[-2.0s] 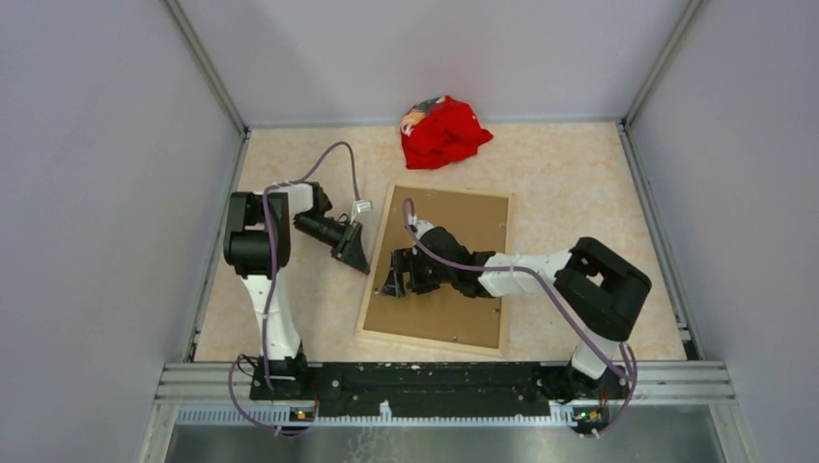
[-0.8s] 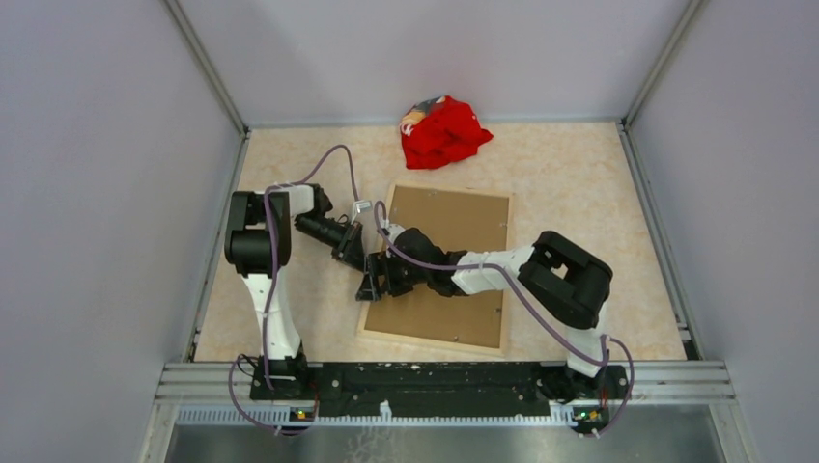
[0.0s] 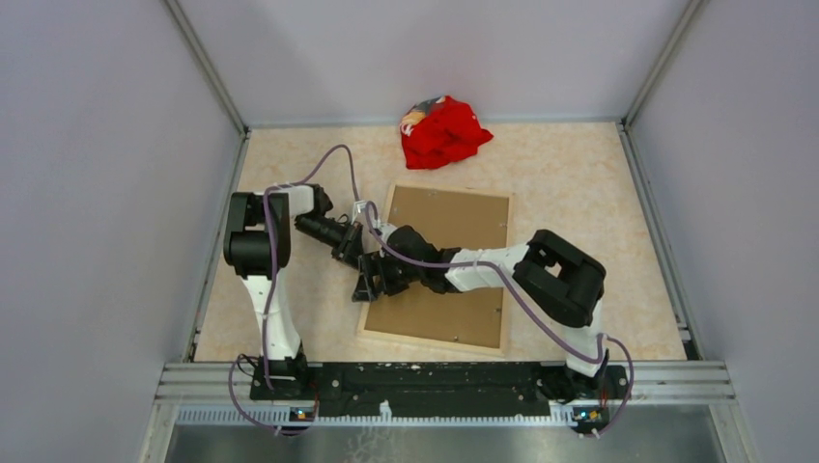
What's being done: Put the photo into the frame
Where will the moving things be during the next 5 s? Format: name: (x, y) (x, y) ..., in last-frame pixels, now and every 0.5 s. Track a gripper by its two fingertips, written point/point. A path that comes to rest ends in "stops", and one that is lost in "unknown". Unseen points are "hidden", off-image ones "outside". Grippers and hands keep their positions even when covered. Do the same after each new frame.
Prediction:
white picture frame with photo: (440, 265) (440, 265) (431, 266) (421, 267) (411, 269) (395, 264) (397, 263) (397, 263) (414, 261) (424, 260) (424, 260)
robot's left gripper: (371, 271)/(371, 271) (368, 271)/(368, 271) (363, 287)/(364, 287) (364, 300)/(364, 300) (355, 327)/(356, 327) (357, 332)/(357, 332) (347, 272)/(349, 276) (286, 260)/(287, 261) (314, 247)/(315, 247) (322, 241)/(323, 242) (322, 241)/(323, 241)
robot's right gripper: (353, 298)/(374, 291) (375, 271)/(399, 265) (487, 217)/(518, 230) (477, 216)/(506, 229) (422, 204)/(451, 210) (379, 195)/(407, 197) (416, 207)/(447, 209) (423, 233)/(454, 232) (379, 242)/(405, 236) (340, 251)/(361, 242) (329, 251)/(350, 242)

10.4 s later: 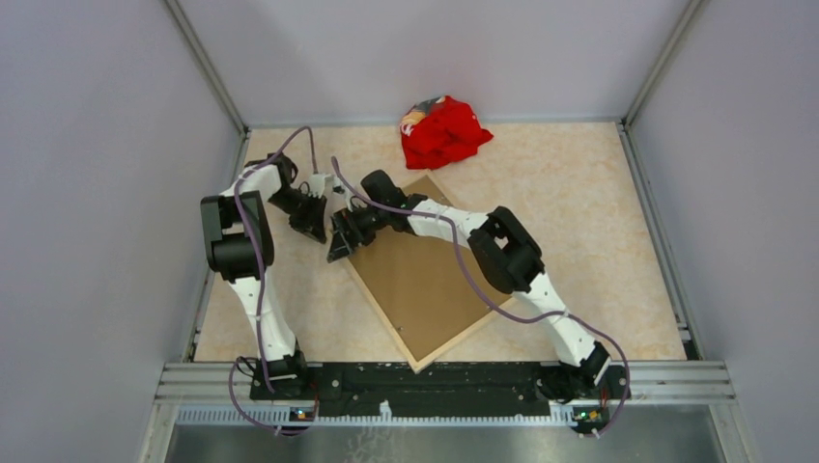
white picture frame with photo: (425, 262) (425, 262) (425, 262) (425, 263) (424, 265) (437, 265) (445, 264) stops
robot's left gripper: (324, 241)/(325, 241) (316, 215)/(320, 216) (342, 203)/(346, 204) (345, 212)/(345, 212) (345, 224)/(345, 224) (355, 246)/(355, 246) (345, 259)/(345, 259) (351, 260)/(352, 260) stops
robot's right gripper: (328, 261)/(343, 251) (379, 249)/(404, 243) (445, 300)/(474, 302) (463, 327)/(493, 333) (468, 298)/(497, 312) (495, 262)/(526, 275) (481, 233)/(512, 242) (433, 250)/(461, 253) (372, 259)/(398, 256) (355, 261)/(378, 257) (346, 269)/(368, 265)

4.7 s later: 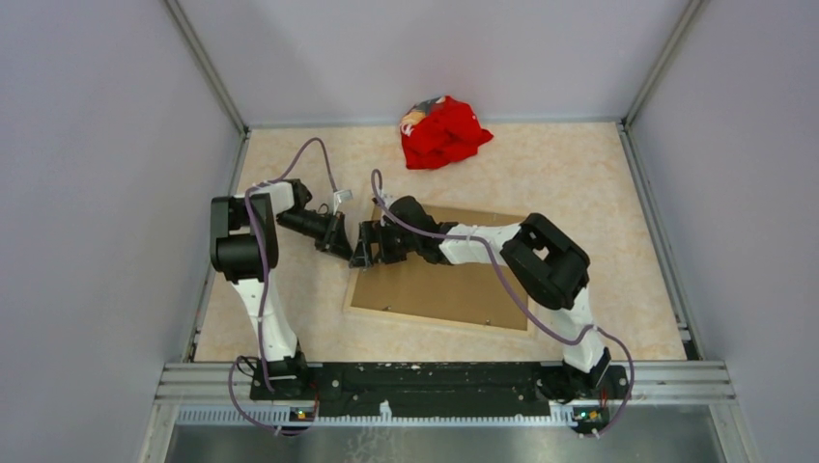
robot's left gripper: (356, 259)/(356, 259) (356, 259)/(356, 259) (356, 259)/(356, 259) (356, 259)/(356, 259) (356, 259)/(356, 259) (356, 260)/(356, 260) (356, 260)/(356, 260) (356, 260)/(356, 260) (356, 260)/(356, 260) (346, 251)/(359, 253) (324, 227)/(343, 238)
robot's right gripper: (349, 266)/(372, 261) (344, 270)/(365, 266) (342, 270)/(363, 267) (341, 270)/(361, 268) (342, 270)/(361, 268) (342, 270)/(360, 268) (347, 263)/(366, 261) (343, 271)/(361, 267) (346, 266)/(367, 260) (406, 315)/(422, 290) (422, 327)/(429, 310)

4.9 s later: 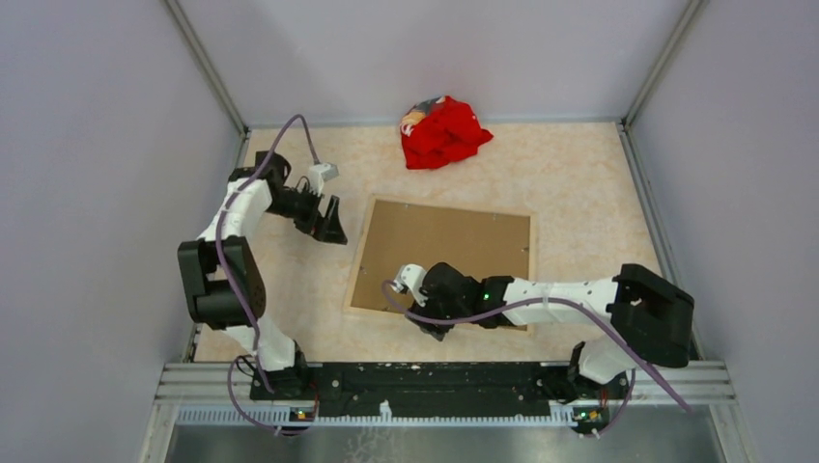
white picture frame with photo: (444, 262) (443, 265) (439, 264) (428, 261) (421, 261) (419, 258) (420, 254) (419, 250) (421, 225) (472, 156) (462, 197)
robot's left gripper: (329, 230)/(346, 241) (308, 201)/(332, 221) (326, 261)/(331, 300) (334, 250)/(331, 282) (342, 250)/(338, 267) (346, 241)/(344, 249) (347, 237)/(346, 246) (347, 234)/(345, 246) (333, 188)/(344, 229) (302, 154)/(327, 187) (308, 172)/(333, 202)
robot's right gripper: (422, 328)/(431, 308) (426, 321)/(427, 318) (410, 309)/(411, 308) (392, 289)/(393, 288) (385, 283)/(385, 282) (386, 273)/(397, 253) (412, 290)/(419, 260) (428, 267)/(429, 260) (413, 234)/(416, 227) (469, 156)/(475, 154) (470, 165)/(476, 167)

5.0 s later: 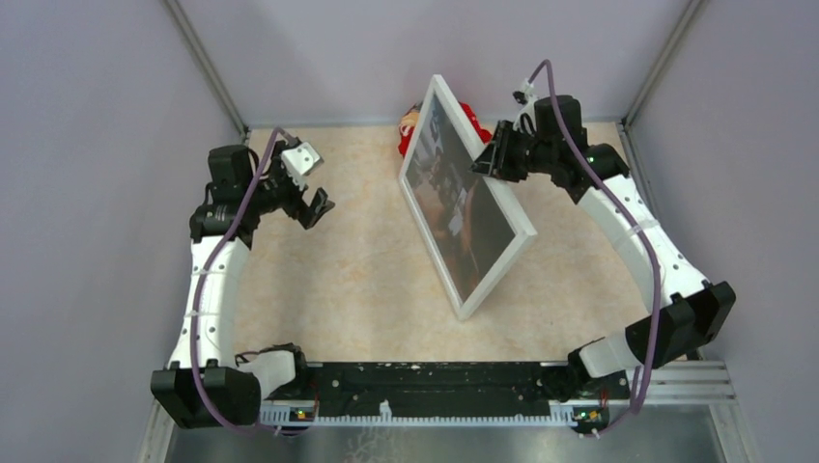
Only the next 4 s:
white picture frame with photo: (461, 200) (463, 239) (446, 261) (434, 255) stops
robot's left gripper: (309, 173)/(333, 202) (312, 179)/(336, 207) (313, 186)/(338, 211) (312, 189)/(337, 213) (313, 195)/(338, 217) (307, 208)/(333, 225) (320, 226)/(345, 235) stops
robot's right gripper: (470, 169)/(476, 171) (490, 222)/(494, 225) (494, 263)/(497, 266) (481, 263)/(486, 266) (474, 261)/(500, 270) (514, 237)/(547, 247) (568, 227)/(604, 243) (564, 222)/(600, 233) (561, 218)/(598, 228)

